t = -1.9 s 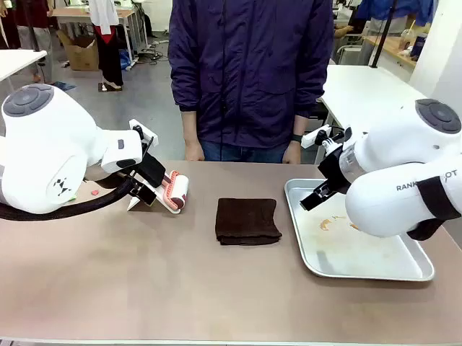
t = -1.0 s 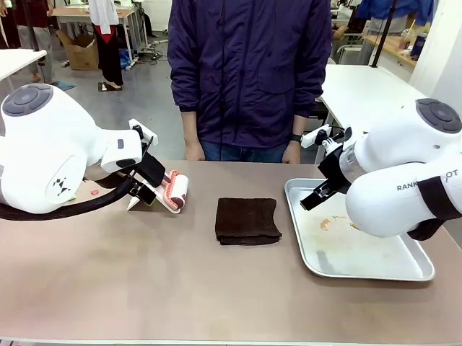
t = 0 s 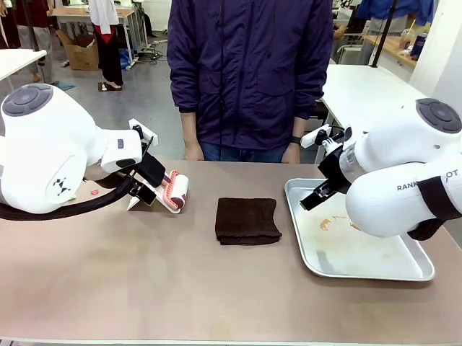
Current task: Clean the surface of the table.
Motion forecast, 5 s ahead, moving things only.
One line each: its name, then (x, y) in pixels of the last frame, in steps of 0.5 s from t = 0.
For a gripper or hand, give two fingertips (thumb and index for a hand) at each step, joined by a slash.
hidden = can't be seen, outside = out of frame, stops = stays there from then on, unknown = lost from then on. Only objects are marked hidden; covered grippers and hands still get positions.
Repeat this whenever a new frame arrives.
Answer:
robot's left gripper: (151, 203)/(126, 187) (151, 203)/(126, 187) (155, 212)/(131, 199) (97, 176)/(76, 181) outside outside outside outside (9, 123)/outside (41, 130)/(20, 143) (60, 133)/(36, 143)
robot's right gripper: (326, 189)/(303, 205) (326, 189)/(303, 205) (335, 206)/(310, 216) (371, 191)/(357, 178) (451, 199)/(454, 168) outside outside outside (425, 157)/(408, 133) (347, 154)/(322, 137) (309, 165)/(279, 154)

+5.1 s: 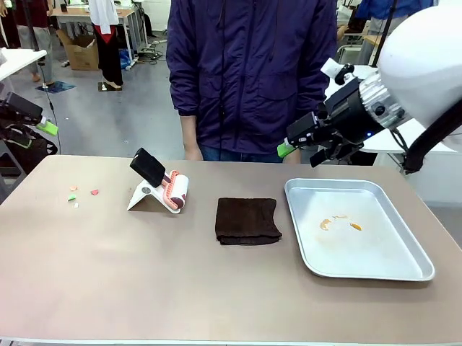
lint roller with black handle: (163, 182) (163, 182) (163, 182) (163, 182) (163, 182) (163, 182) (163, 182) (163, 182) (163, 182) (153, 175) (135, 165)
dark brown cloth: (247, 221) (247, 221) (247, 221) (247, 221) (247, 221) (247, 221) (247, 221) (246, 221) (246, 221) (244, 212) (241, 197)
robot's left gripper: (56, 133)/(32, 143) (73, 132)/(50, 142) (121, 141)/(97, 153) (145, 151)/(121, 165) (151, 157)/(127, 171) (153, 161)/(129, 176) (154, 160)/(131, 175) (147, 170)/(144, 172) (151, 166)/(148, 168) (152, 165)/(147, 168) (151, 156)/(146, 160)
robot's right gripper: (309, 164)/(280, 153) (306, 171)/(275, 163) (280, 191)/(248, 184) (266, 208)/(234, 202) (273, 213)/(242, 208) (271, 217)/(240, 210) (274, 218)/(243, 211) (262, 220)/(256, 219) (259, 220)/(258, 220) (259, 220)/(256, 219) (256, 216)/(253, 216)

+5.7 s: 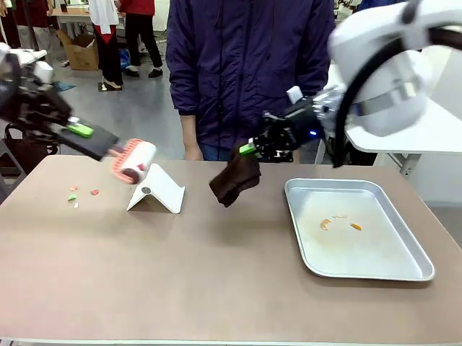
lint roller with black handle: (110, 151) (30, 165) (8, 190) (10, 183) (8, 183) (7, 183) (7, 183) (9, 183) (15, 184) (21, 185) (28, 186)
dark brown cloth: (237, 176) (305, 203) (393, 208) (440, 231) stops
hand on the left: (201, 166)/(196, 174) (201, 166)/(196, 174) (199, 166)/(194, 174) (198, 165)/(193, 173) (197, 165)/(192, 173) (197, 157)/(192, 163) (169, 147)/(161, 155) (116, 144)/(97, 158) stops
robot's left gripper: (86, 134)/(84, 141) outside outside outside outside outside outside outside outside outside outside
robot's right gripper: (245, 157)/(244, 154) (314, 182)/(314, 179) (409, 189)/(410, 186) (458, 212)/(460, 209) (455, 210)/(457, 207) stops

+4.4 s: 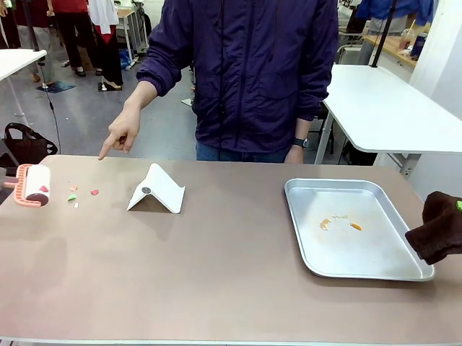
lint roller with black handle: (20, 185) (26, 186) (32, 187) (37, 187) (50, 185) (67, 181) (74, 177) (51, 162) (30, 193) (26, 202) (26, 203)
green paper scrap: (72, 197) (72, 197) (72, 197) (72, 197) hidden (87, 182) (99, 177) (81, 160) (45, 191) (37, 201) (37, 202)
red paper scrap: (95, 192) (95, 192) (95, 192) (95, 192) (95, 192) hidden (103, 180) (82, 166) (43, 197) (34, 208) (34, 209)
hand on the left: (116, 145)/(99, 159) (116, 145)/(98, 159) (117, 146)/(100, 160) (119, 147)/(103, 161) (174, 143)/(171, 150) (180, 164)/(175, 172) (174, 172)/(169, 179) (177, 170)/(172, 177) (186, 166)/(181, 174) (193, 165)/(188, 173) (199, 165)/(194, 173)
hand on the right: (285, 168)/(289, 176) (285, 168)/(289, 176) (284, 168)/(288, 176) (282, 169)/(287, 177) (274, 167)/(278, 175) (278, 165)/(284, 172) (279, 167)/(283, 174) (282, 161)/(286, 168) (287, 167)/(291, 174) stops
robot's left gripper: outside outside (2, 180)/outside (12, 180)/(8, 186) (32, 177)/(28, 183) (49, 174)/(45, 180) (58, 172)/(55, 177) (26, 153)/(24, 160) outside outside outside

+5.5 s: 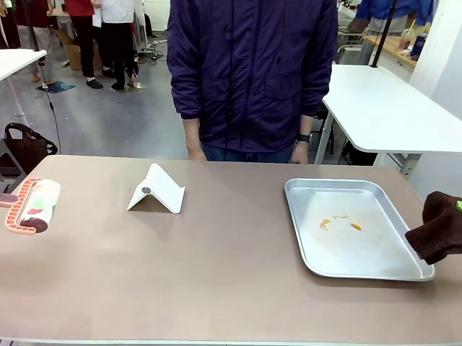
dark brown cloth: (437, 228) (438, 228) (437, 223) (413, 213) (375, 216) (364, 221) (353, 226) (330, 228) (320, 230) (340, 227) (358, 214)
robot's right gripper: (455, 209)/(457, 206) (455, 209)/(457, 206) (459, 202)/(460, 199) (414, 196)/(414, 194) (373, 207)/(372, 206) (352, 222)/(350, 221) (343, 222)/(342, 220) (317, 225)/(316, 224) (310, 227)/(308, 227) (324, 223)/(323, 223) (352, 217)/(350, 216)

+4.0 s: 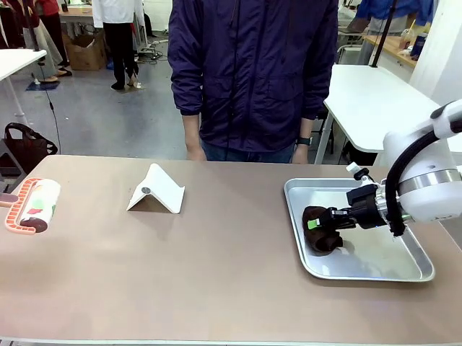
lint roller with black handle: (26, 205) (26, 205) (26, 205) (26, 205) (26, 205) (26, 205) (26, 205) (26, 205) (28, 199) (31, 193) (65, 157)
dark brown cloth: (320, 230) (340, 227) (358, 214) (371, 188) (436, 184) hidden hidden hidden hidden (458, 190) (412, 167)
green paper scrap: (38, 204) (38, 204) (38, 204) (38, 204) (38, 204) (38, 204) (38, 204) (38, 204) (41, 200) (46, 195) (95, 163)
red paper scrap: (35, 211) (35, 211) (35, 211) (35, 211) (35, 211) (35, 211) (35, 211) (35, 211) (39, 207) (44, 201) (94, 170)
robot's left gripper: outside outside outside outside outside outside outside outside outside outside (33, 136)/(30, 144)
robot's right gripper: (310, 227)/(308, 227) (324, 223)/(323, 223) (352, 217)/(350, 216) (378, 173)/(378, 171) (461, 152)/outside outside outside outside outside outside (430, 135)/(434, 132)

